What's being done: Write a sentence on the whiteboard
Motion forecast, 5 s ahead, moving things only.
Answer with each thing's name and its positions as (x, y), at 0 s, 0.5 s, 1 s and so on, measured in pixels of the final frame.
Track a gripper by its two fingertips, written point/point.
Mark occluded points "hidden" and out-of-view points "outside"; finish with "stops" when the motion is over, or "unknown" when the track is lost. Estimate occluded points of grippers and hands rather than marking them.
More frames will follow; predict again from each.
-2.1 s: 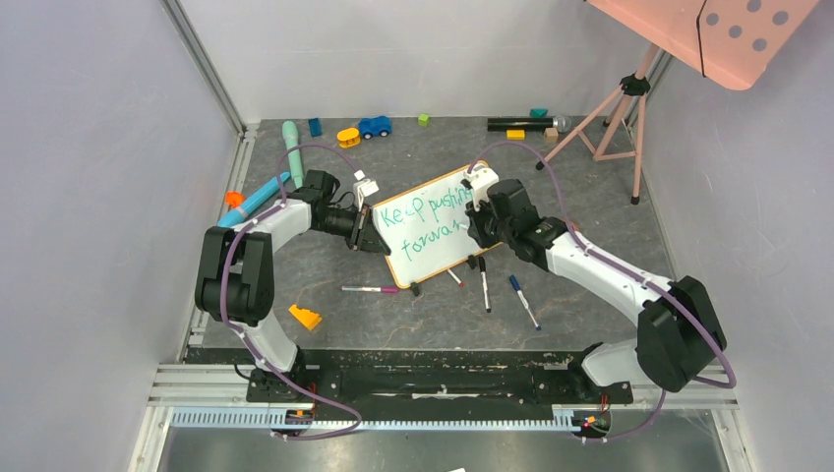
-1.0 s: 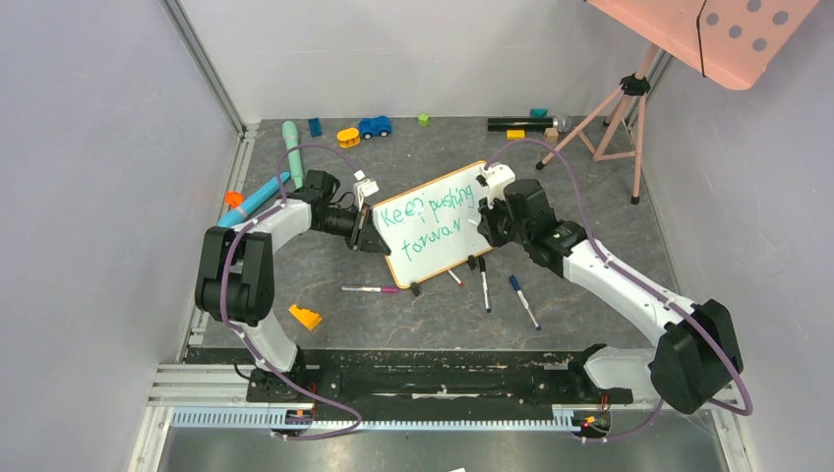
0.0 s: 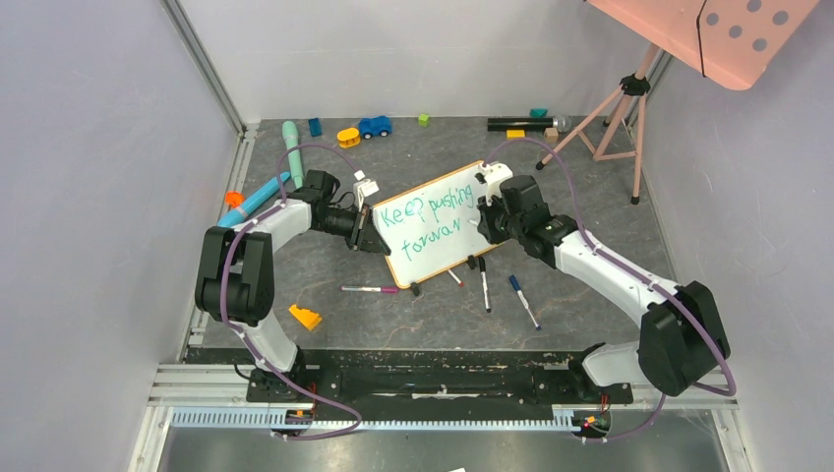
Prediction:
green marker with white barrel: (486, 227) (484, 227) (486, 231) (482, 216) (486, 228) (490, 229) (494, 227) (496, 223) (499, 212) (503, 205) (508, 206)
robot's left gripper: (390, 253)/(390, 253) (390, 253)/(390, 253) (390, 253)/(390, 253) (390, 253)/(390, 253) (390, 253)/(390, 253) (390, 253)/(390, 253) (386, 263)/(393, 268) (367, 252)/(379, 258) (332, 227)/(351, 231) (311, 231)/(336, 228) (290, 238)/(313, 216)
robot's right gripper: (482, 226)/(483, 226) (477, 228)/(478, 227) (482, 233)/(483, 232) (478, 214)/(479, 214) (483, 228)/(484, 228) (488, 231)/(489, 231) (490, 226)/(491, 226) (492, 220)/(493, 219) (496, 211)/(497, 211) (502, 204)/(504, 204) (507, 205)/(508, 205)

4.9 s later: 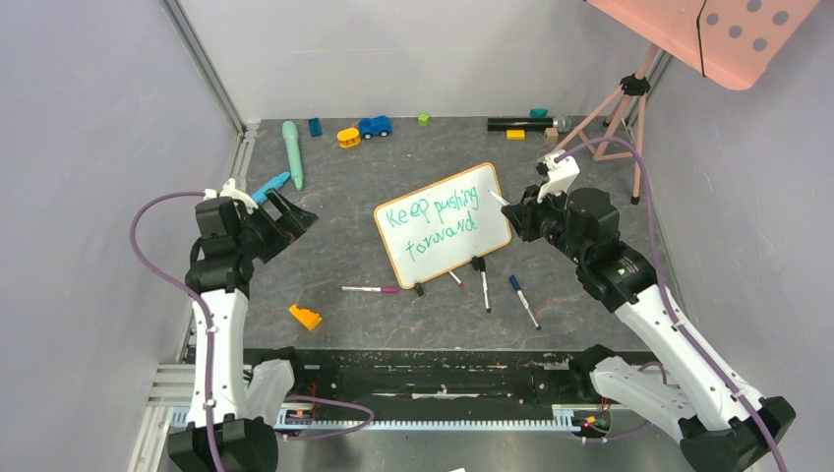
whiteboard with orange frame: (443, 226) (443, 226) (443, 226) (443, 226) (443, 224) (436, 213) (404, 187) (389, 183) stops
green marker with white barrel: (507, 206) (517, 207) (520, 221) (520, 224) (520, 227) stops
robot's left gripper: (290, 237)/(314, 217) (325, 254)/(351, 238) (369, 292)/(403, 288) (394, 306)/(425, 297) (418, 292)/(431, 287) (415, 271)/(416, 271) (390, 247)/(391, 247) (370, 243)/(371, 242) (365, 247)/(393, 238) (397, 249)/(418, 252) (403, 248)/(419, 250)
robot's right gripper: (507, 205)/(508, 205) (516, 207)/(517, 206) (519, 222)/(521, 222) (517, 224)/(519, 223) stops

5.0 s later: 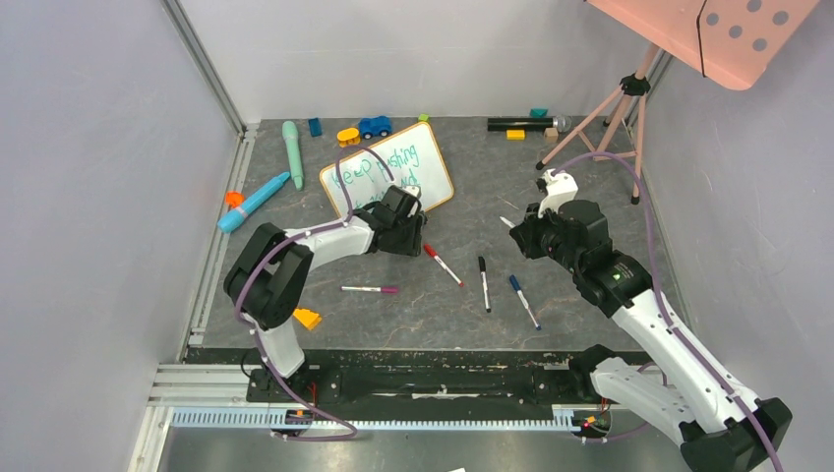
green marker with white barrel: (516, 229) (511, 231) (469, 233) (464, 245) (462, 249) (461, 252) (460, 255) (462, 260) (464, 268) (469, 267) (472, 258)
green marker cap: hidden hidden (426, 241) (429, 256) (431, 260) (432, 261) (432, 261) (436, 266) (443, 274) (452, 272) (455, 253)
robot's left gripper: (403, 248)/(419, 250) (412, 248)/(412, 248) (423, 242)/(423, 242) (426, 259)/(426, 259) (428, 262)/(428, 262) (428, 260)/(428, 260) (428, 260)/(428, 260) (431, 263)/(431, 263) (441, 269)/(441, 269) (456, 262)/(460, 269) (390, 252)/(421, 265)
robot's right gripper: (515, 229)/(516, 228) (509, 231)/(510, 230) (468, 234)/(469, 234) (462, 248)/(463, 247) (462, 251)/(463, 250) (463, 255)/(464, 255) (463, 257)/(463, 256) (460, 260)/(460, 259) (455, 268)/(456, 268) (469, 274)/(470, 274) (461, 254)/(469, 255)

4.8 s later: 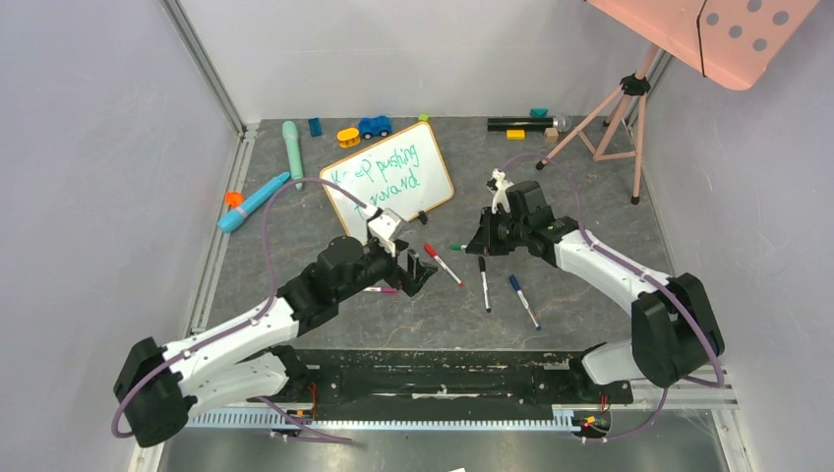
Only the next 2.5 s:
green marker with white barrel: (474, 248) (468, 274) stops
green marker cap: (457, 248) (451, 262) stops
robot's left gripper: (410, 245)/(436, 265) (351, 247)/(385, 250) (311, 245)/(345, 243) (290, 237)/(322, 234) (300, 232)/(332, 231) (296, 226)/(329, 224)
robot's right gripper: (469, 249)/(470, 249) (471, 245)/(498, 248) (537, 231)/(572, 234) (566, 250)/(599, 254) (562, 228)/(601, 231) (558, 228)/(597, 229)

